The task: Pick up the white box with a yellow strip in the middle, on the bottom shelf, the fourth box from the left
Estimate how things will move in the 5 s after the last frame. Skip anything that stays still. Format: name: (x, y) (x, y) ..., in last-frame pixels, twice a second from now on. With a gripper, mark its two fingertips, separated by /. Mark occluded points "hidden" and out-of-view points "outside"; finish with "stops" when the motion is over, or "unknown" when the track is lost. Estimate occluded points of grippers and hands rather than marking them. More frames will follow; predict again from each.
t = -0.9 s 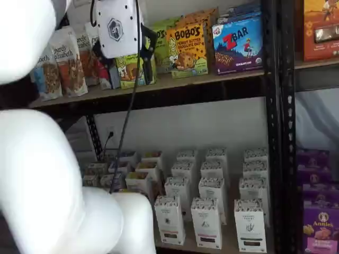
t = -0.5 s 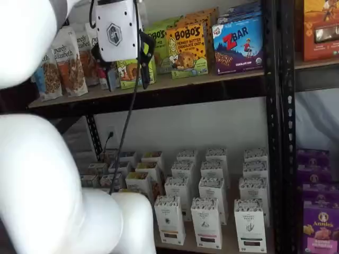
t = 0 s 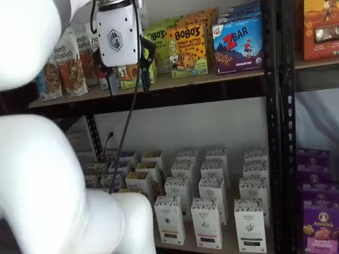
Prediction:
gripper: (115, 88)/(145, 85) (118, 100)/(147, 98) (123, 115)/(151, 113) (124, 126)/(150, 125) (125, 140)/(150, 140) (129, 157)/(153, 158) (137, 174)/(158, 175) (141, 183)/(162, 183) (146, 186)/(166, 187) (149, 189)/(169, 190) (149, 192)/(168, 193)

